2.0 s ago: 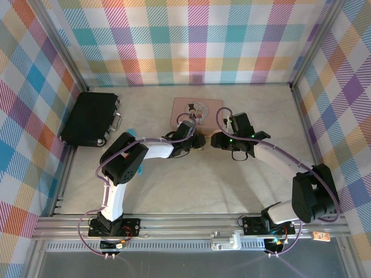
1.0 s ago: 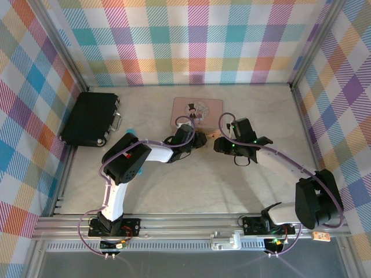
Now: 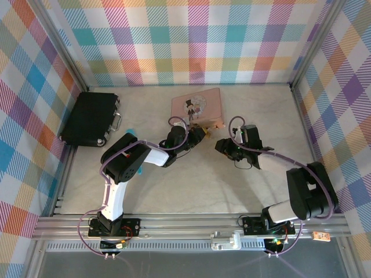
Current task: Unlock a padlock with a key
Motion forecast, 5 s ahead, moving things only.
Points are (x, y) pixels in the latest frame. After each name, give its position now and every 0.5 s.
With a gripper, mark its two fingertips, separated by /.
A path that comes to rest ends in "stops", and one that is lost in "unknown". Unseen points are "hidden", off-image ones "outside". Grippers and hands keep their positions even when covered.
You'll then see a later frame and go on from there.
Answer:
pink tin box: (198, 110) (200, 108) (199, 108) (199, 107) (200, 109) (201, 111) (201, 112) (201, 106) (201, 102) (201, 103) (202, 107)
brass padlock: (206, 133) (207, 130) (206, 130) (206, 129) (207, 130) (208, 131) (209, 132) (209, 127) (209, 124) (209, 125) (209, 128)
small metal key: (210, 137) (212, 135) (212, 134) (212, 133) (213, 134) (213, 136) (214, 136) (213, 133) (213, 130) (213, 130) (213, 133)
robot's left gripper: (204, 130)/(205, 129) (206, 128)/(206, 128) (205, 128)/(206, 127) (206, 127)/(206, 127) (205, 127)/(206, 126) (207, 130)/(209, 128) (208, 130)/(212, 127) (210, 127)/(211, 126) (211, 125)/(212, 124) (210, 123)/(211, 122) (210, 126)/(210, 126)
robot's right gripper: (216, 145)/(221, 149) (215, 138)/(217, 141) (216, 135)/(217, 138) (215, 131)/(216, 133) (214, 131)/(214, 132) (216, 134)/(216, 134) (216, 136)/(216, 136) (216, 135)/(216, 135) (216, 132)/(216, 132) (217, 127)/(215, 132) (215, 129)/(216, 137)

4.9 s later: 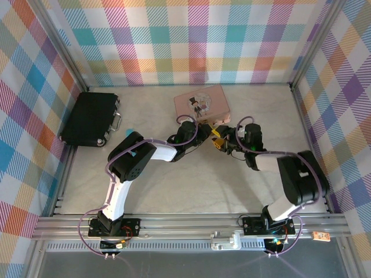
pink tin box: (202, 107) (202, 107) (201, 106) (200, 106) (198, 105) (197, 109) (197, 110) (197, 110) (196, 106) (195, 103) (195, 103)
robot's right gripper: (214, 129)/(214, 137) (216, 139)/(217, 144) (216, 136)/(216, 139) (216, 132)/(216, 134) (214, 131)/(214, 132) (214, 131)/(214, 131) (214, 131)/(214, 131) (214, 131)/(214, 131) (214, 129)/(214, 129) stops

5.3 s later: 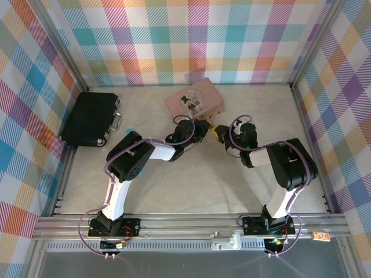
pink tin box: (195, 103) (193, 99) (191, 98) (194, 102) (198, 108) stops
brass padlock: (208, 125) (205, 120) (203, 118) (204, 122) (205, 130) (204, 134) (203, 137) stops
small metal key: (212, 128) (210, 124) (209, 122) (209, 126) (209, 134) (208, 139) (207, 142) hidden hidden hidden hidden
robot's left gripper: (209, 123)/(210, 122) (206, 117)/(206, 117) (206, 118)/(206, 117) (206, 119)/(206, 119) (207, 129)/(207, 128) (205, 132)/(207, 131) (196, 138)/(203, 133) (180, 129)/(187, 123) (179, 136)/(187, 131) (190, 135)/(198, 131) (199, 136)/(208, 134)
robot's right gripper: (214, 128)/(214, 128) (211, 121)/(211, 121) (213, 122)/(213, 122) (212, 121)/(210, 125) (213, 127)/(210, 136) (215, 130)/(220, 138) (216, 136)/(225, 138) (202, 141)/(212, 139) (197, 138)/(208, 134) (209, 130)/(221, 129) (219, 132)/(231, 133)

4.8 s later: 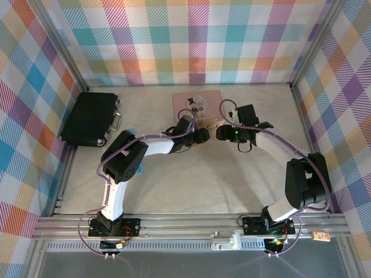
pink tin box: (199, 111) (199, 111) (198, 109) (198, 107) (198, 104) (197, 101) (195, 100) (193, 98) (197, 94) (196, 92) (193, 102)
brass padlock: (202, 138) (202, 138) (202, 137) (204, 133) (206, 129) (207, 126) (206, 125) (204, 123) (205, 111) (202, 110) (201, 117)
small metal key: hidden hidden hidden hidden hidden (212, 131) (211, 130) (209, 129) (211, 116) (209, 115) (207, 121)
robot's left gripper: (199, 135)/(208, 133) (199, 135)/(205, 134) (203, 133)/(204, 133) (208, 130)/(209, 130) (210, 126)/(210, 126) (210, 125)/(211, 125) (209, 124)/(209, 123) (206, 123)/(207, 122) (208, 110)/(208, 110) (206, 105)/(206, 105) (203, 116)/(203, 116)
robot's right gripper: (219, 134)/(231, 134) (219, 131)/(230, 132) (219, 132)/(230, 133) (219, 143)/(224, 145) (215, 133)/(218, 135) (213, 130)/(214, 132) (210, 129)/(211, 130) (209, 128)/(209, 128) (211, 115)/(211, 115) (210, 111)/(210, 111) (207, 121)/(207, 121)

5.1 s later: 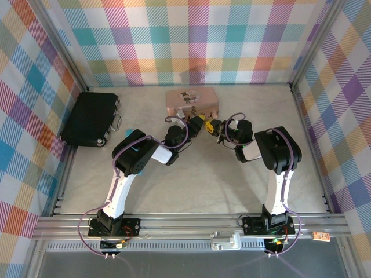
pink tin box: (192, 104) (197, 110) stops
brass padlock: (201, 118) (204, 131) (201, 139) stops
small metal key: (206, 123) (209, 136) (205, 144) hidden hidden hidden hidden (203, 142) stops
robot's left gripper: (203, 116)/(203, 116) (208, 131)/(208, 130) (201, 138)/(211, 130) (179, 139)/(190, 129) (168, 131)/(179, 123) (174, 132)/(183, 126) (175, 131)/(183, 125) (175, 131)/(182, 125) (180, 135)/(186, 129) (192, 129)/(198, 126) (192, 130)/(199, 128)
robot's right gripper: (207, 121)/(207, 121) (217, 125)/(219, 132) (223, 129)/(231, 133) (206, 135)/(215, 134) (205, 143)/(212, 140) (204, 140)/(207, 138) (204, 142)/(207, 139) (206, 139)/(206, 139) (205, 135)/(205, 135) (211, 127)/(213, 125) (220, 119)/(226, 118)

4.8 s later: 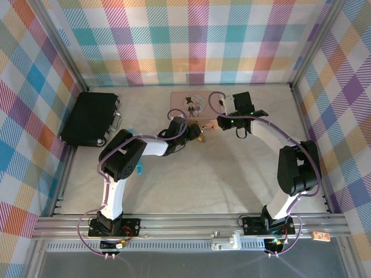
robot's left gripper: (192, 130)/(198, 127) (183, 134)/(191, 131) (170, 129)/(177, 125) (166, 130)/(173, 125) (160, 132)/(171, 125) (158, 132)/(169, 126) (152, 131)/(164, 125) (152, 135)/(164, 128) (161, 136)/(171, 130) (174, 132)/(182, 127) (173, 131)/(182, 126)
robot's right gripper: (220, 120)/(223, 119) (204, 132)/(214, 130) (196, 137)/(208, 137) (196, 138)/(207, 140) (199, 136)/(207, 137) (197, 134)/(207, 136) (201, 131)/(205, 132) (200, 129)/(204, 128) (198, 127)/(201, 126) (194, 121)/(195, 120) (198, 128)/(210, 126)

